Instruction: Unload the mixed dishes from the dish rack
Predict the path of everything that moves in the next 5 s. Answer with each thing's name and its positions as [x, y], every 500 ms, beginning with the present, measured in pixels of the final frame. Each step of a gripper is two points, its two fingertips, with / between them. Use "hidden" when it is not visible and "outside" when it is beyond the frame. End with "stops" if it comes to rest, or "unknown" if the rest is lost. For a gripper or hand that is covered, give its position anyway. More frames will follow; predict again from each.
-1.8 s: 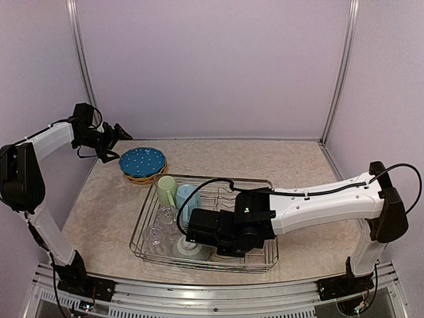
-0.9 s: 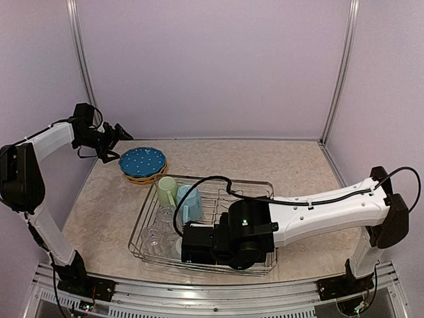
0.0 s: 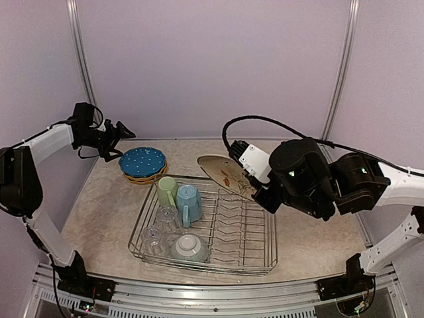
cream plate with bird design: [231, 178] [248, 161] [244, 150] [233, 152] [226, 151] [222, 156] [213, 156] [184, 143] [142, 147] [141, 153] [141, 157]
robot's left gripper: [123, 153]/[135, 136] [141, 144]/[149, 127] [180, 155]/[185, 141] [194, 167]/[198, 155] [198, 166]/[201, 161] [198, 165]/[199, 163] [190, 164]/[191, 163] [163, 154]/[164, 153] [127, 158]/[128, 156] [126, 165]/[127, 164] [124, 166]/[130, 158]
robot's right gripper: [248, 175]/[252, 170] [258, 159]/[263, 157] [256, 153]/[258, 154] [243, 155]/[245, 156] [235, 156]/[235, 157] [231, 161]/[231, 163] [229, 152]/[231, 163] [229, 156]/[239, 168] [233, 158]/[249, 167] [240, 161]/[264, 165] [240, 170]/[267, 170]

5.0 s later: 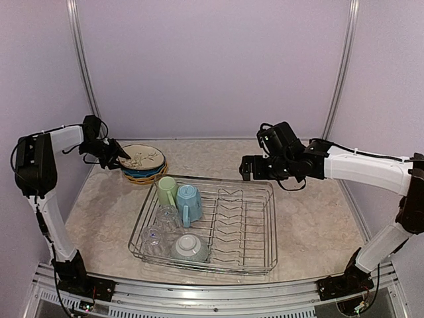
light blue mug: [189, 203] [189, 203] [189, 203] [189, 203] [189, 204] [190, 204] [195, 205] [196, 205] [196, 201] [187, 172] [181, 157]
robot's left gripper: [124, 166]/[130, 158] [113, 156]/[125, 141] [151, 156]/[172, 147] [169, 176]/[194, 178] [174, 183]/[197, 188] [179, 192]/[201, 198] [184, 197]/[208, 205] [185, 202]/[207, 210] [187, 198]/[208, 205] [175, 169]/[193, 170] [174, 157]/[185, 152]
robot's right gripper: [240, 170]/[267, 170] [240, 171]/[267, 169] [242, 175]/[268, 169] [245, 170]/[271, 165] [245, 171]/[271, 165] [245, 173]/[272, 167] [248, 175]/[274, 169] [248, 174]/[274, 169] [245, 174]/[271, 169] [221, 161]/[241, 163] [196, 154]/[200, 162]

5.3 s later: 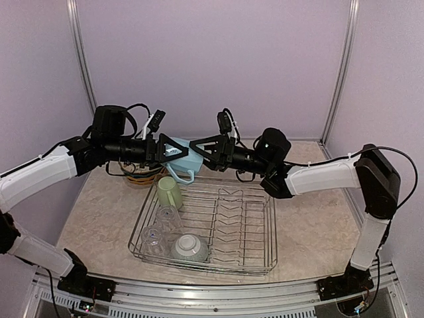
light blue mug: [184, 156] [186, 153] [195, 157] [233, 162] [290, 169] [332, 179] [333, 186] [332, 181] [331, 178] stops
robot's left gripper: [177, 158]/[186, 152] [181, 155]/[188, 149] [179, 155]/[187, 149] [174, 152]/[184, 146] [176, 156]/[187, 148] [176, 156]/[188, 148] [176, 157]/[188, 149] [176, 158]/[189, 149] [174, 163]/[192, 154] [167, 165]/[190, 159] [156, 173]/[183, 175]
robot's right gripper: [190, 146]/[189, 151] [190, 145]/[189, 146] [195, 149]/[194, 149] [232, 143]/[233, 143] [287, 153]/[288, 153] [325, 171]/[326, 171] [324, 181]/[325, 181] [322, 176]/[329, 177] [322, 165]/[337, 167] [299, 157]/[315, 159] [297, 147]/[314, 153]

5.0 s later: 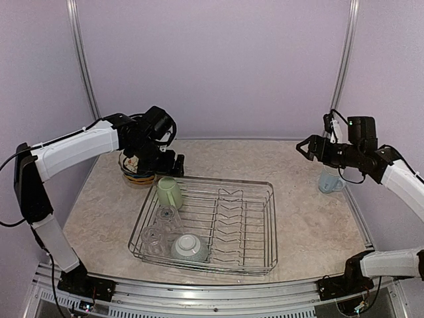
light green mug: [170, 193] [170, 193] [170, 194] [171, 195] [173, 192] [177, 188] [183, 177] [185, 169] [185, 163] [185, 161] [196, 163]
robot's left gripper: [156, 173]/[183, 175] [153, 179]/[179, 181] [159, 185]/[181, 187] [161, 191]/[183, 195] [163, 192]/[184, 195] [169, 181]/[189, 180] [178, 175]/[191, 166] [185, 169]/[192, 156] [187, 165]/[192, 152] [189, 160]/[190, 147] [185, 164]/[190, 149]
robot's right gripper: [297, 147]/[314, 153] [307, 143]/[325, 155] [311, 142]/[330, 156] [308, 146]/[326, 158] [305, 148]/[323, 159] [291, 152]/[310, 162] [234, 158]/[251, 165] [196, 156]/[204, 163] [187, 156]/[190, 160] [187, 154]/[187, 155] [191, 160]/[191, 160]

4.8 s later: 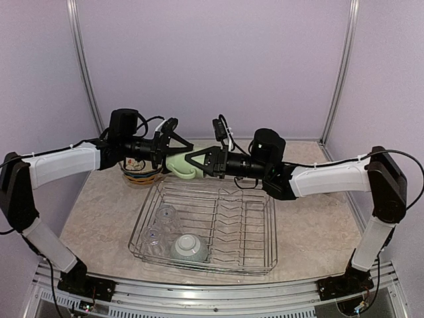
light green mug: [185, 163] [214, 162] [264, 154] [307, 160] [312, 173] [312, 177] [310, 179] [306, 180] stops
robot's left gripper: [189, 163]/[191, 147] [174, 151]/[179, 138] [173, 154]/[180, 141] [178, 158]/[185, 145] [180, 160]/[188, 148] [181, 163]/[190, 151] [178, 162]/[190, 150] [177, 173]/[193, 159] [175, 176]/[193, 163] [177, 180]/[198, 171] [167, 192]/[193, 188]
robot's right gripper: [187, 158]/[188, 158] [209, 158]/[209, 158] [258, 146]/[260, 146] [304, 159]/[306, 159] [302, 174]/[303, 174] [301, 179]/[303, 179] [301, 180]/[304, 180] [296, 176]/[306, 175] [290, 167]/[305, 166] [295, 168]/[312, 169] [299, 164]/[319, 166]

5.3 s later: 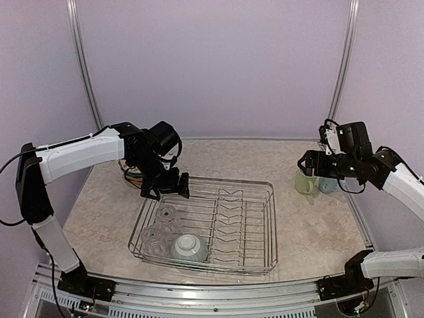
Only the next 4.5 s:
clear drinking glass: [169, 219] [169, 220] [171, 224] [174, 217] [179, 198] [190, 176] [204, 168] [216, 166] [222, 164] [260, 157]
robot's left gripper: [160, 199]/[188, 197] [159, 209]/[186, 212] [161, 215]/[183, 218] [163, 208]/[183, 212] [168, 190]/[188, 188] [179, 173]/[190, 160] [196, 162]/[201, 146] [208, 168]/[212, 152] [206, 175]/[211, 153] [182, 170]/[191, 150]
robot's right gripper: [298, 163]/[319, 166] [299, 165]/[322, 169] [299, 168]/[322, 172] [296, 168]/[319, 172] [285, 156]/[304, 162] [243, 159]/[253, 167] [212, 165]/[216, 172] [212, 162]/[212, 164] [214, 161]/[215, 162] [246, 154]/[248, 155]

